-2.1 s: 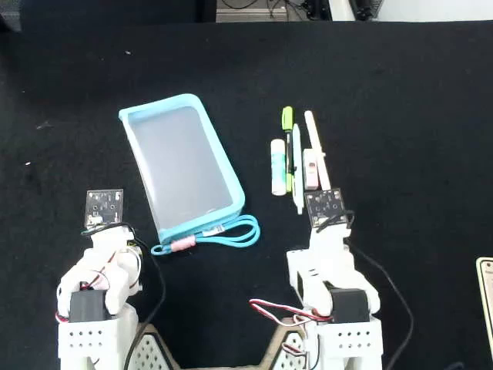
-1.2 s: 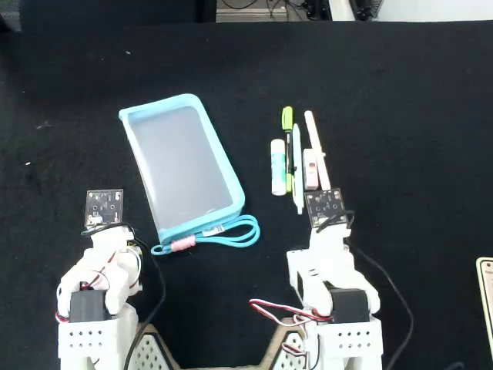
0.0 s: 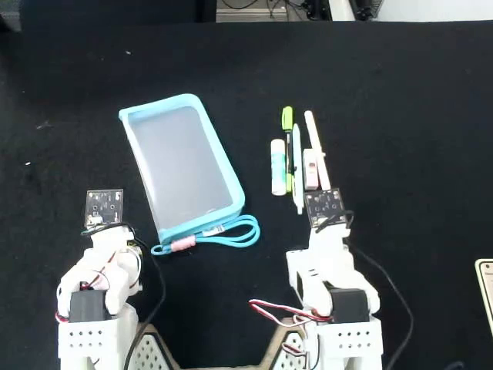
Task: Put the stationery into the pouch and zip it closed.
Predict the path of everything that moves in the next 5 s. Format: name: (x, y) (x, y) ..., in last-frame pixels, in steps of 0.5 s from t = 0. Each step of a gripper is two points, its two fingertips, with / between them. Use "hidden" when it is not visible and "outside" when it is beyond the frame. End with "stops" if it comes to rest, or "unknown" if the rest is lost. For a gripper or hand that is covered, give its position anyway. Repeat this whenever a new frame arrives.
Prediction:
left gripper: (134, 247)/(126, 247) (134, 247)/(126, 247) (110, 220)/(100, 220) (80, 184)/(70, 183) (96, 178)/(86, 177) (112, 171)/(102, 171) (117, 183)/(109, 183) (89, 184)/(81, 186) (90, 182)/(80, 186) (80, 184)/(71, 188) (70, 186)/(61, 190)
right gripper: (301, 248)/(310, 247) (298, 229)/(308, 228) (300, 208)/(312, 206) (301, 189)/(317, 185) (291, 183)/(310, 176) (281, 177)/(303, 166) (235, 202)/(257, 187) (198, 237)/(216, 218) (195, 251)/(211, 230) (193, 257)/(208, 234) (192, 264)/(204, 239)

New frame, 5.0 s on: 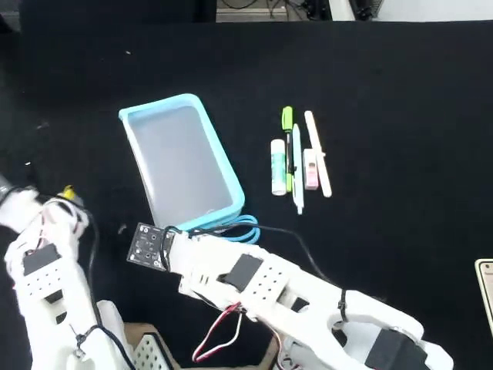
light blue mesh zipper pouch: (183, 167) (182, 165) (181, 163) (180, 163) (180, 163) (180, 163) (180, 163) (180, 163) (183, 161) (186, 159) (187, 156)
left gripper: (70, 186)/(61, 190) (63, 187)/(54, 192) (56, 189)/(48, 194) (54, 189)/(46, 195) (54, 189)/(46, 194) (55, 188)/(47, 194) (55, 188)/(47, 193) (58, 190)/(49, 195) (101, 196)/(87, 198) (150, 201)/(126, 200) (163, 200)/(130, 199)
right gripper: (192, 264)/(204, 239) (192, 258)/(205, 234) (192, 253)/(206, 229) (193, 250)/(204, 230) (196, 249)/(204, 235) (203, 249)/(209, 238) (208, 248)/(213, 240) (208, 245)/(214, 237) (208, 234)/(214, 227) (208, 221)/(214, 214) (206, 212)/(212, 205)

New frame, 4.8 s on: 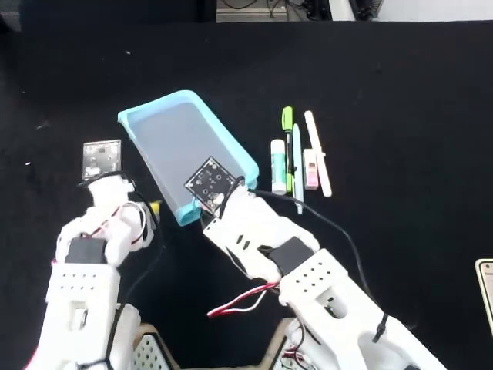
light blue mesh zipper pouch: (187, 156) (186, 154) (186, 154) (186, 153) (178, 148) (170, 146) (161, 150) (161, 153) (161, 156) (167, 152) (168, 151)
left gripper: (160, 201)/(130, 200) (168, 199)/(129, 199) (183, 214)/(144, 205) (183, 211)/(145, 203) (163, 206)/(145, 202) (140, 199)/(134, 199) (118, 187)/(110, 188) (110, 167)/(104, 170) (106, 146)/(102, 152) (120, 130)/(118, 139) (122, 137)/(120, 145)
right gripper: (206, 213)/(213, 206) (205, 210)/(211, 203) (205, 210)/(211, 203) (205, 210)/(211, 203) (204, 210)/(211, 203) (207, 209)/(214, 202) (221, 200)/(228, 193) (227, 184)/(235, 177) (232, 172)/(240, 164) (240, 171)/(249, 163) (267, 157)/(277, 149)

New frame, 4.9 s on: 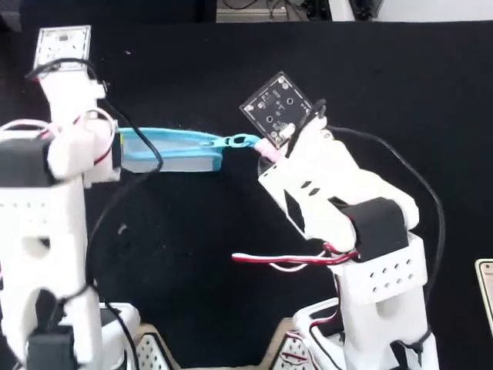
light blue mesh zipper pouch: (167, 151) (169, 151) (171, 152) (173, 155) (174, 160) (175, 164) stops
white and teal glue stick: hidden hidden (278, 167) (279, 166) (279, 165) (280, 164) (293, 162) (307, 160) hidden (387, 244) (385, 240)
left gripper: (122, 137)/(119, 145) (122, 138)/(121, 145) (123, 138)/(122, 146) (126, 143)/(125, 151) (129, 150)/(128, 158) (132, 157)/(131, 165) stops
right gripper: (266, 159)/(274, 151) (271, 148)/(289, 138) (276, 137)/(304, 126) (275, 142)/(303, 133) (273, 151)/(298, 144) (270, 160)/(293, 156) (284, 159)/(304, 156) (297, 158)/(314, 156) (387, 196)/(404, 203) (379, 229)/(395, 236) (375, 233)/(391, 239)

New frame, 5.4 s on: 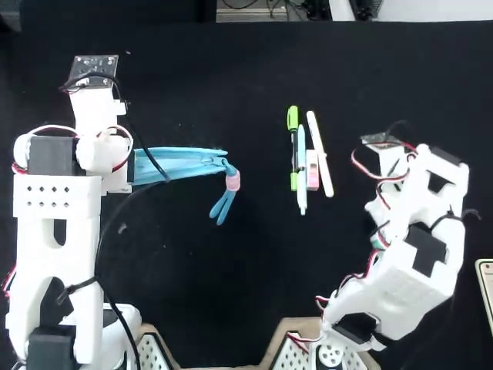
white and teal glue stick: (383, 237) hidden (285, 153) (195, 145) (178, 154) (161, 163) (157, 165) stops
right gripper: (372, 230)/(388, 235) (356, 197)/(377, 196) (271, 151)/(297, 144) (182, 144)/(203, 122) (180, 146)/(205, 121) (178, 148)/(207, 119) (212, 154)/(239, 131) (254, 159)/(279, 146) (297, 165)/(319, 161) (303, 168)/(322, 165) (329, 181)/(346, 182)

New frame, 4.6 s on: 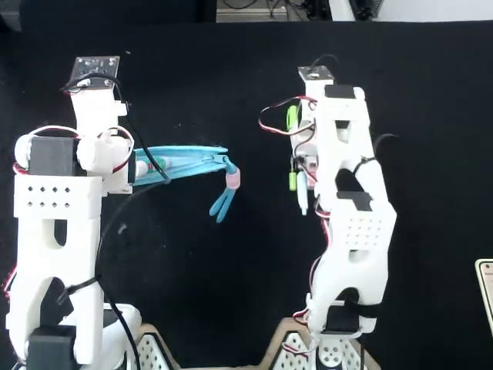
pink and white eraser: (310, 168) hidden hidden hidden hidden hidden hidden hidden hidden (183, 146) (183, 147)
right gripper: (302, 168)/(321, 166) (336, 185)/(353, 186) (369, 201)/(384, 206) (380, 213)/(393, 219) (381, 213)/(395, 219) (357, 200)/(373, 200) (310, 183)/(329, 175) (256, 169)/(274, 157) (201, 154)/(219, 139) (167, 146)/(184, 129) (163, 147)/(181, 128)

